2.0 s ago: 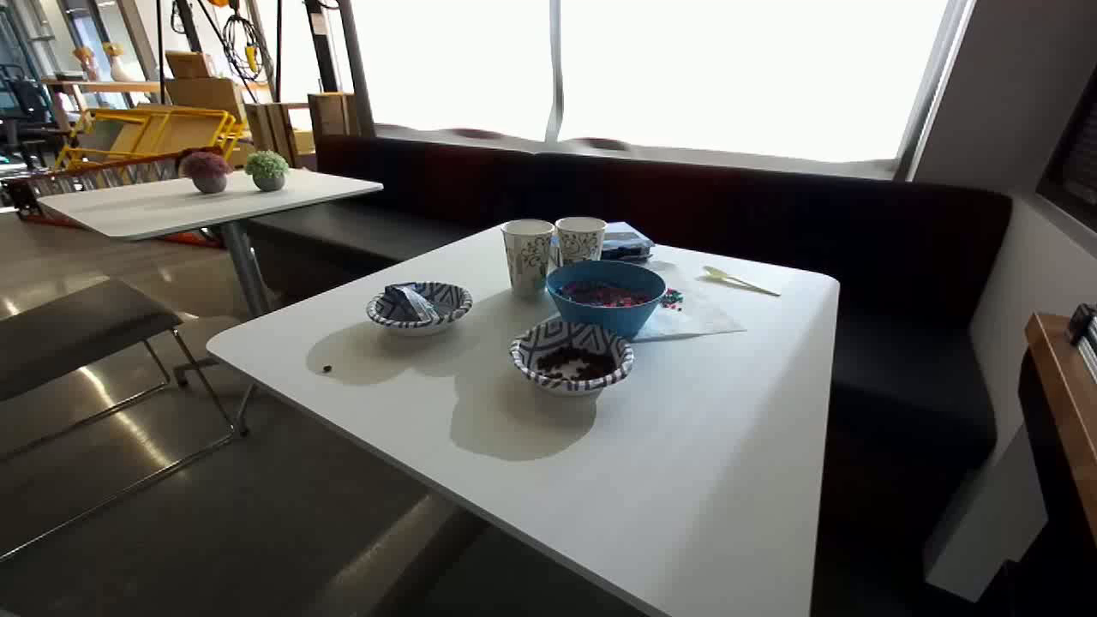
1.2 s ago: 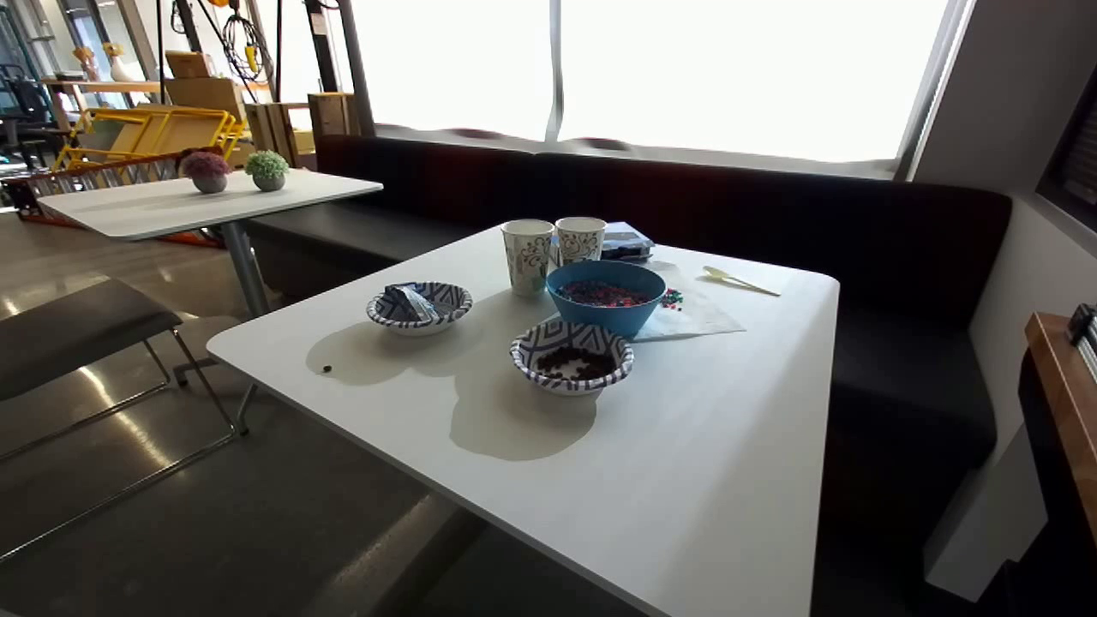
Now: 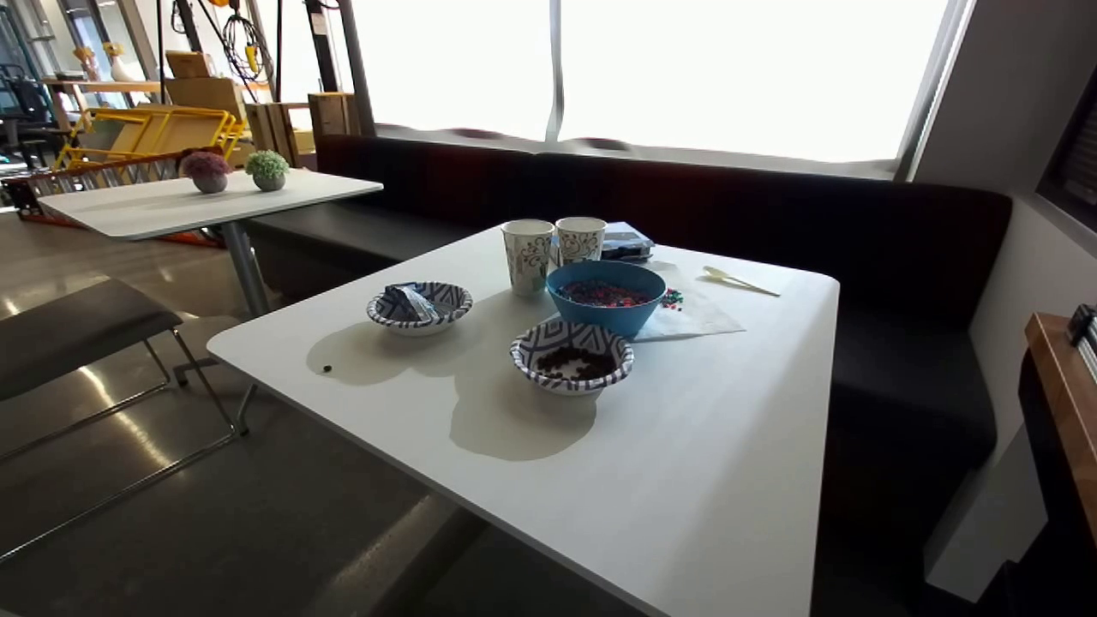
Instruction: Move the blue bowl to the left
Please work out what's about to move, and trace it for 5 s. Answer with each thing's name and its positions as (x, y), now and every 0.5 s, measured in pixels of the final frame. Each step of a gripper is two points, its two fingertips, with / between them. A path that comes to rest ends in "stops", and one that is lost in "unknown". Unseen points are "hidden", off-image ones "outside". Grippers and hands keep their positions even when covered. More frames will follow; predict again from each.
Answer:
gripper: outside (593, 72)/(508, 79) (562, 138)/(486, 151) (547, 161)/(475, 172) (553, 170)/(483, 181) (569, 219)/(505, 236) (562, 241)/(508, 257) (549, 267)/(516, 277) (559, 277)/(524, 289) (558, 282)/(530, 293) (554, 289)/(534, 298)

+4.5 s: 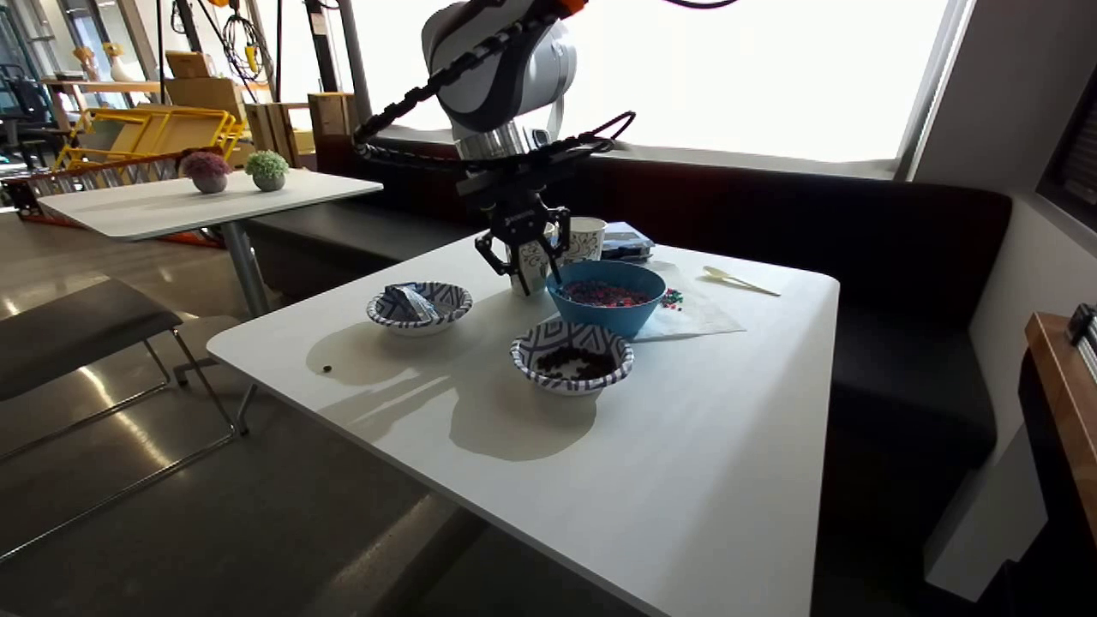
blue bowl: (605, 298) (603, 298) (601, 297) (600, 297) (601, 298) (606, 297) (607, 281) (591, 275) (579, 279) (568, 284) (560, 289)
white napkin with colorful candies: (670, 303) (662, 306) (654, 308) (649, 309) (653, 304) stops
gripper: (558, 282)/(529, 293) (554, 289)/(534, 298) (552, 293)/(547, 295) (546, 296)/(542, 297) (546, 294)/(542, 296) (552, 296)/(548, 298) (553, 281)/(550, 283) (537, 271)/(533, 273) (528, 274)/(525, 277) (518, 282)/(515, 285) (509, 288)/(506, 290)

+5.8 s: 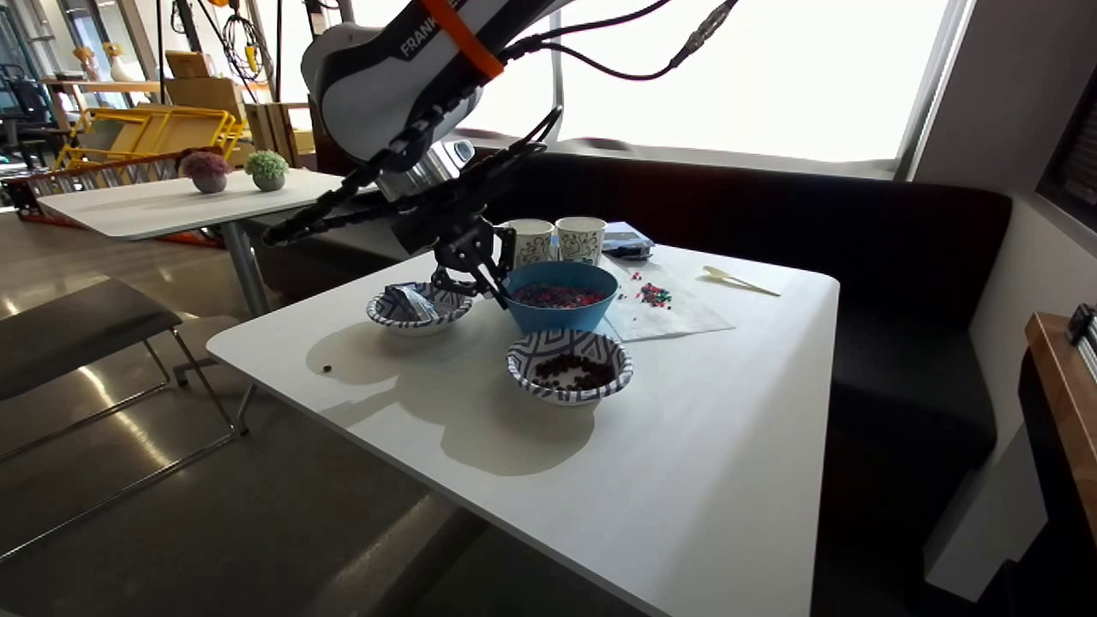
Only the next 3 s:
blue bowl: (560, 298) (549, 302) (526, 302) (503, 304) (491, 307) (479, 310) (471, 312)
patterned paper bowl with packets: (420, 307) (420, 307) (418, 307) (404, 307) (395, 306) (386, 305) (381, 305)
gripper: (509, 302)/(506, 304) (498, 304)/(495, 307) (477, 307)/(474, 310) (453, 310)/(450, 313) (435, 317)/(432, 320) (427, 316)/(420, 324) (412, 265)/(375, 302)

